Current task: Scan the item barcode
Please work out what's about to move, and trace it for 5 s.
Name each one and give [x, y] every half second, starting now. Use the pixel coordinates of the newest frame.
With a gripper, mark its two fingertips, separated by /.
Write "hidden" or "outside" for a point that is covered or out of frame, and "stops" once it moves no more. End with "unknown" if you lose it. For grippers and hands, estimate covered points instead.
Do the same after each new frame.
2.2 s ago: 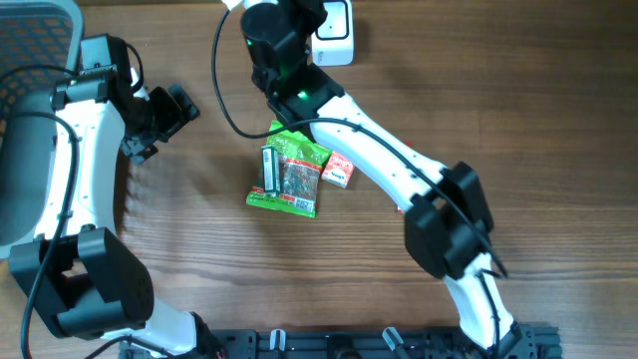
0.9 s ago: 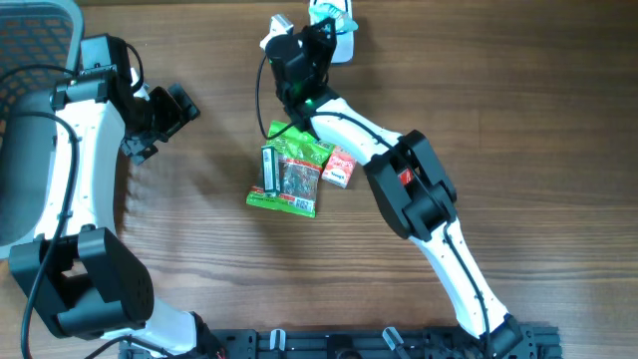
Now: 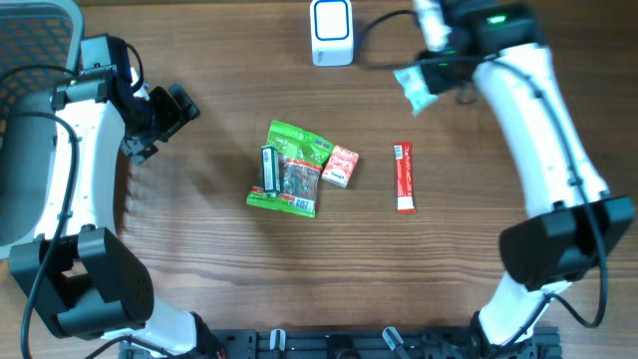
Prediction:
teal wipes packet: [417, 87] [497, 142] [497, 142] [497, 142] hidden hidden [497, 142] stops
red stick sachet: [404, 177] [404, 177] [404, 177] [404, 177] [404, 177] [405, 177] [416, 172] [434, 150] [432, 159] [433, 163] [422, 164]
robot's right gripper: [444, 79]/[449, 78] [500, 128]/[536, 139] [378, 146]/[415, 140] [351, 162]/[388, 156] [411, 177]/[429, 177] [403, 196]/[413, 196] [430, 180]/[431, 180] [443, 175]/[444, 175] [438, 183]/[439, 183] [428, 178]/[440, 175] [396, 182]/[397, 182]

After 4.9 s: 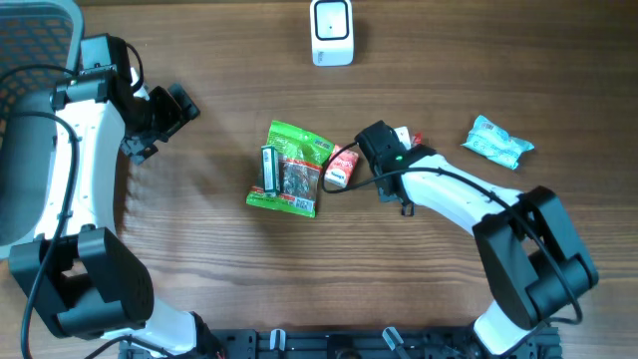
red stick sachet: [417, 165] [444, 162] [434, 166] [427, 165] [427, 165] [426, 157] [427, 118] [427, 78] [405, 46] [349, 24] [334, 17]
robot's right gripper: [404, 180]/[404, 180] [441, 178]/[442, 178] [440, 182]/[440, 182] [407, 182]/[423, 173] [430, 171]/[454, 171] [426, 178]/[438, 178] [430, 185]/[434, 185] [439, 134]/[439, 134] [393, 54]/[394, 54] [351, 48]/[352, 48] [343, 53]/[344, 53]

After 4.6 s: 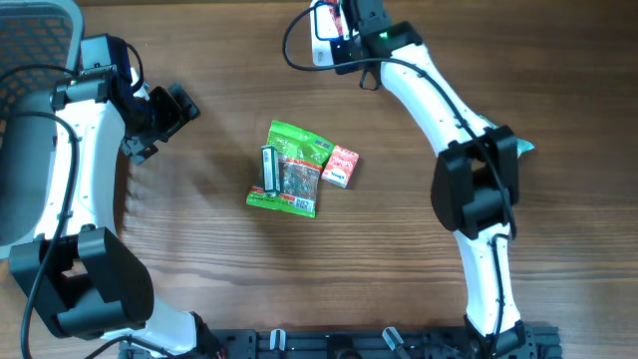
red stick sachet: [338, 20] [333, 16] [385, 43] [447, 126] [456, 173] [456, 179] stops
small red and white tissue pack: [340, 167] [340, 167] [340, 167] [340, 167] [340, 167] [340, 167] [340, 167] [340, 167] [345, 167] [351, 167] [353, 167]
robot's right gripper: [348, 52]/[349, 51] [343, 53]/[344, 53] [388, 54]/[389, 54] [458, 151]/[459, 151] [427, 171]/[463, 173] [345, 161]/[374, 163] [343, 161]/[368, 166] [348, 158]/[348, 158] [355, 168]/[355, 168] [366, 172]/[367, 172] [380, 170]/[410, 179]

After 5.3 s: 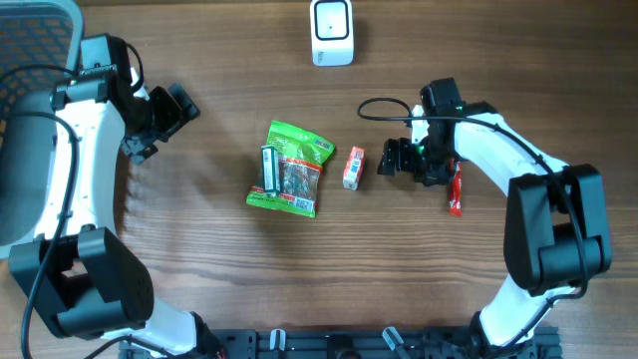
small red and white tissue pack: [354, 168] [354, 168] [354, 168] [354, 168] [354, 168] [355, 168] [357, 168] [374, 169] [386, 170] [388, 171] hidden
robot's right gripper: [381, 171]/[416, 178] [391, 173]/[416, 178] [425, 138]/[468, 147] [423, 139]/[461, 152] [337, 159]/[381, 160] [343, 166]/[367, 167] [356, 166]/[367, 166] [378, 165]/[403, 167] [393, 168]/[414, 169] [344, 164]/[345, 164] [385, 188]/[385, 188]

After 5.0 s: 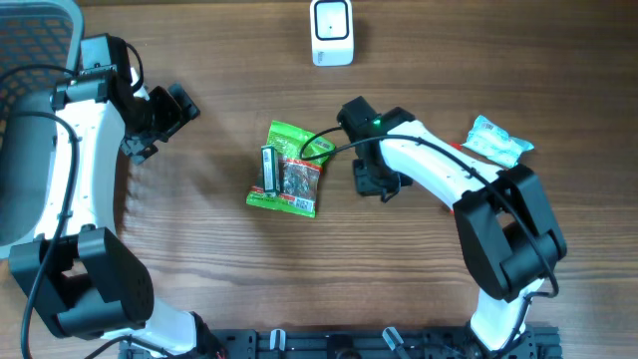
robot's right gripper: [385, 188]/[385, 188] [372, 180]/[399, 173] [383, 163]/[397, 158] [384, 169]/[398, 162] [387, 169]/[397, 164] [382, 170]/[395, 163] [384, 172]/[394, 166] [386, 172]/[394, 167] stops

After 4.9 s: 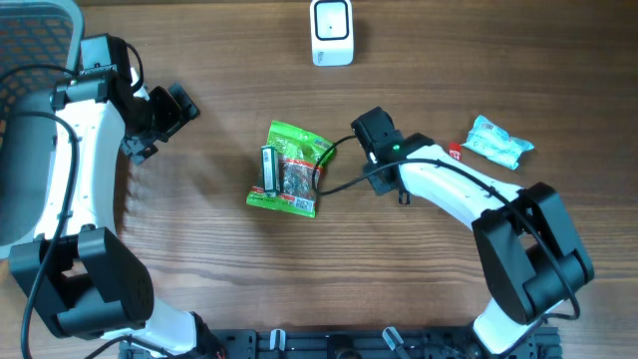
small red and white tissue pack: hidden hidden hidden [358, 58] [321, 20] [328, 18] [328, 14] [334, 20] [341, 27] [426, 103] [460, 153]
robot's right gripper: [389, 171]/[398, 166] [396, 171]/[396, 171] [379, 140]/[379, 140] [350, 46]/[351, 46] [330, 7]/[331, 7] [333, 15]/[333, 15] [333, 8]/[334, 8] [334, 13]/[335, 13] [340, 29]/[341, 30] [432, 98]/[433, 98] [469, 164]/[475, 164]

